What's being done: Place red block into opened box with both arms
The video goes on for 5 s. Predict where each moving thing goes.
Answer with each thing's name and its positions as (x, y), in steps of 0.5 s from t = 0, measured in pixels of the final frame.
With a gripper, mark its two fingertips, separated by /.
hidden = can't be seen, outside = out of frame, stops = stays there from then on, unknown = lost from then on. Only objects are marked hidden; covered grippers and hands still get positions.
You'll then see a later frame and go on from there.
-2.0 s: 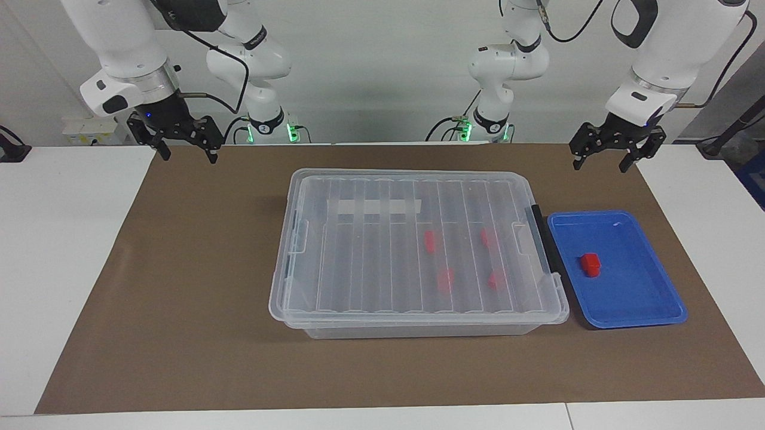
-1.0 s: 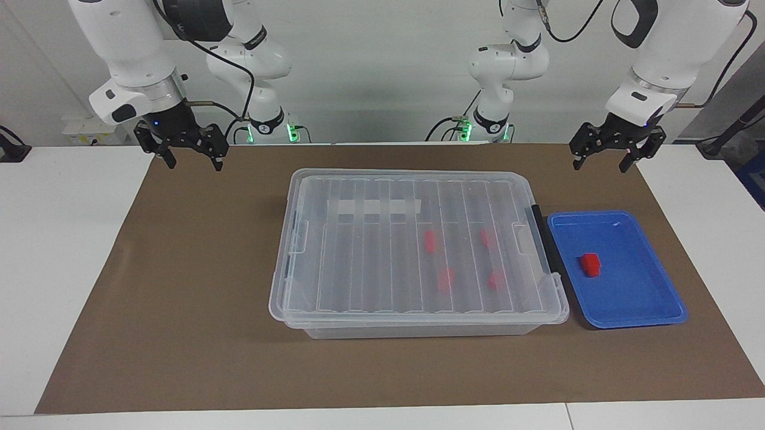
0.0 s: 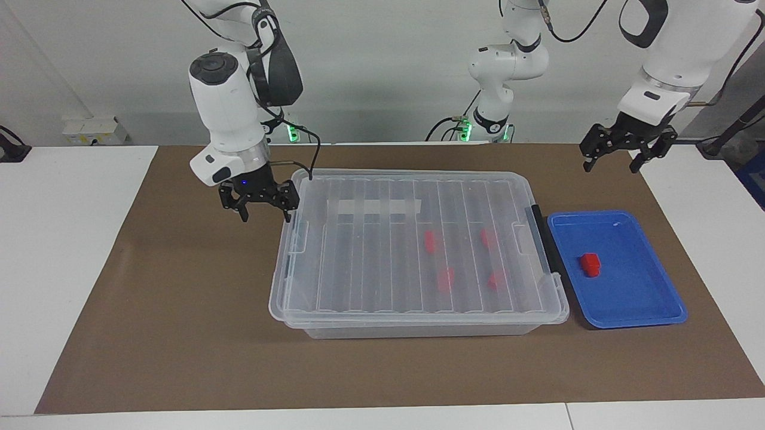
clear plastic lid: (414, 245) (414, 245) (405, 245) (390, 245) (370, 245) (340, 245) (325, 245) (312, 245) stops
robot's left gripper: (593, 169)/(637, 169) (618, 170)/(660, 167) (639, 165)/(678, 159) (633, 164)/(672, 159) (622, 181)/(660, 174) (605, 209)/(640, 204) (594, 229)/(629, 226) (595, 251)/(629, 249) (589, 260)/(622, 258) (584, 262)/(616, 260) (581, 263)/(612, 261)
robot's right gripper: (249, 221)/(288, 222) (253, 230)/(291, 231) (242, 232)/(281, 232) (224, 236)/(264, 233) (198, 239)/(239, 233) (179, 240)/(220, 230) (164, 241)/(204, 227) (158, 240)/(198, 225) (156, 228)/(197, 214) (176, 203)/(217, 199) (194, 191)/(235, 194)

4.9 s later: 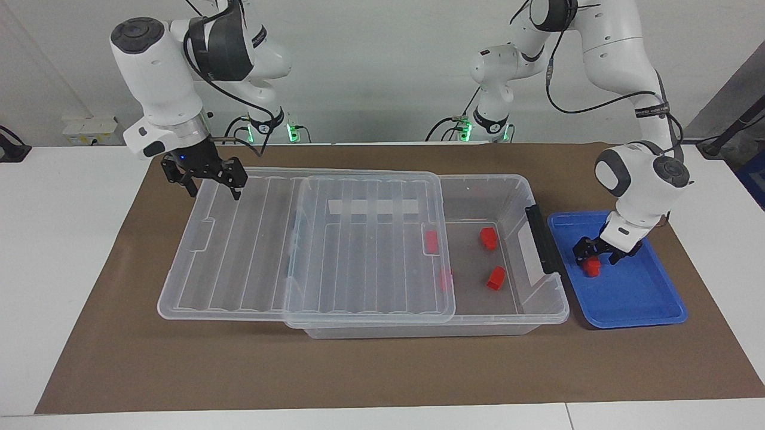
red block: (591, 264) (591, 264) (593, 265) (593, 263) (614, 243) (604, 214) (562, 225) (513, 238) (487, 234) (472, 254) (477, 257)
robot's left gripper: (581, 263)/(612, 261) (579, 265)/(609, 263) (581, 266)/(599, 265) (585, 264)/(596, 263) (610, 243)/(623, 243) (589, 209)/(602, 207) (533, 226)/(545, 221) (500, 239)/(511, 234) (467, 238)/(479, 234) (464, 255)/(475, 253) (466, 258)/(478, 256)
robot's right gripper: (196, 194)/(236, 197) (170, 161)/(213, 166) (157, 155)/(200, 162) (160, 157)/(202, 164) (161, 156)/(203, 162) (158, 151)/(201, 157) stops

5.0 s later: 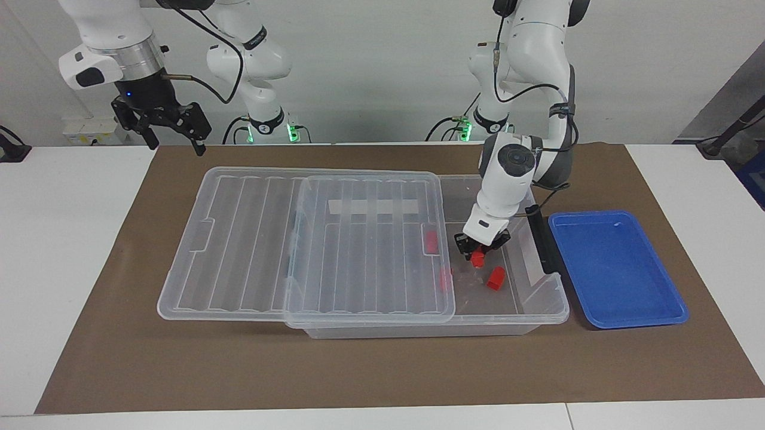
clear plastic lid: (312, 245) (312, 245) (312, 245) (312, 245) (312, 245) (312, 245) (312, 245) (312, 245) (312, 245) (323, 245) (351, 245)
robot's left gripper: (466, 258)/(478, 256) (462, 256)/(473, 255) (458, 259)/(470, 257) (452, 257)/(475, 255) (456, 253)/(479, 250) (470, 235)/(495, 230) (518, 205)/(548, 200) (575, 190)/(614, 186) (582, 185)/(621, 181) (579, 183)/(620, 180) (587, 165)/(629, 165)
robot's right gripper: (156, 146)/(200, 152) (156, 146)/(200, 152) (156, 146)/(200, 152) (160, 145)/(203, 151) (157, 145)/(201, 150) (150, 164)/(192, 171) (130, 203)/(172, 209) (126, 244)/(160, 248) (153, 255)/(154, 255) (175, 256)/(175, 256) (217, 256)/(217, 256)

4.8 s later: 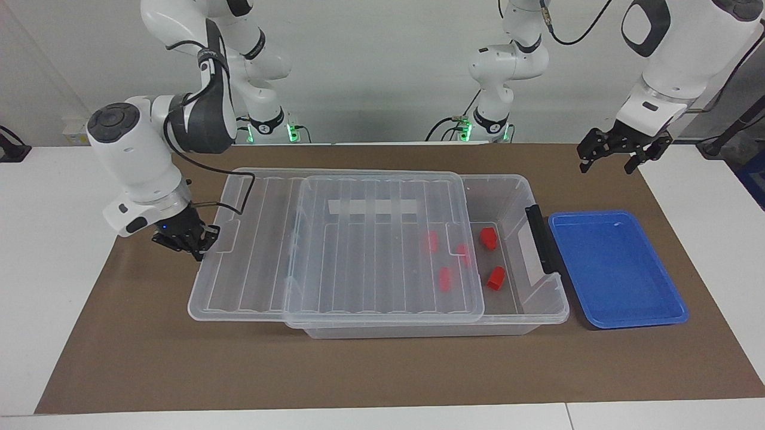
clear plastic lid: (339, 245) (368, 245) (393, 245) (411, 245) stops
robot's right gripper: (200, 257)/(200, 257) (239, 254)/(239, 253) (265, 250)/(265, 250) (274, 247)/(275, 247) (276, 246)/(276, 246) (238, 244)/(247, 243) (192, 217)/(233, 219) (182, 188)/(224, 193) (163, 171)/(206, 177) (170, 159)/(211, 166) (169, 160)/(211, 167)

